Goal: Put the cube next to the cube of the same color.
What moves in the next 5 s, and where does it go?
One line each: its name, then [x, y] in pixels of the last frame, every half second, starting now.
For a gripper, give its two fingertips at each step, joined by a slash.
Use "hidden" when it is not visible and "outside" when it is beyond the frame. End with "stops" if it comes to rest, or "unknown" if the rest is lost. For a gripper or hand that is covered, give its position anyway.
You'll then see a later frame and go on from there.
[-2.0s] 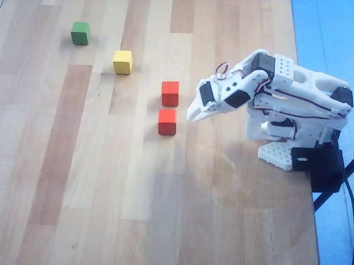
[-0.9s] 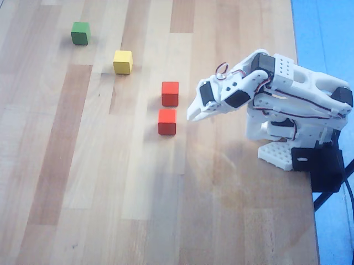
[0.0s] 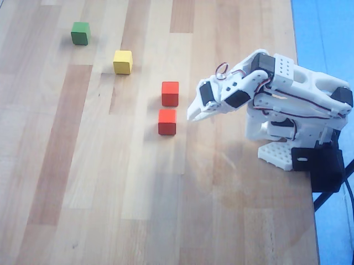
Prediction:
red cube: [167, 122] [167, 122] [167, 122] [167, 122] [167, 122] [167, 122] [167, 122] [167, 122] [171, 109] [173, 81] [175, 64]
white robot gripper: [188, 119]/[192, 121] [185, 116]/[189, 119] [183, 103]/[187, 106] [176, 91]/[183, 92] [179, 104]/[186, 104] [158, 108]/[186, 109] [151, 118]/[184, 118] [155, 123]/[184, 122] [159, 110]/[184, 110] [161, 82]/[185, 82] [163, 66]/[186, 66]

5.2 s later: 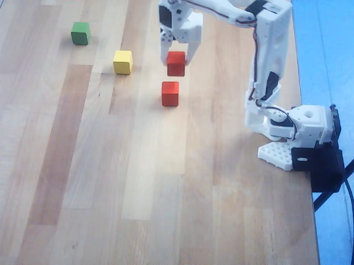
red cube: [176, 63] [173, 67] [172, 75] stops
white robot gripper: [165, 65]/[186, 65] [162, 68]/[183, 69] [162, 76]/[183, 77] [158, 76]/[182, 78] [150, 73]/[184, 77] [147, 57]/[176, 60] [161, 67]/[168, 70] [169, 92]/[173, 96] [177, 110]/[181, 113] [182, 119]/[186, 122] [183, 119]/[186, 122]

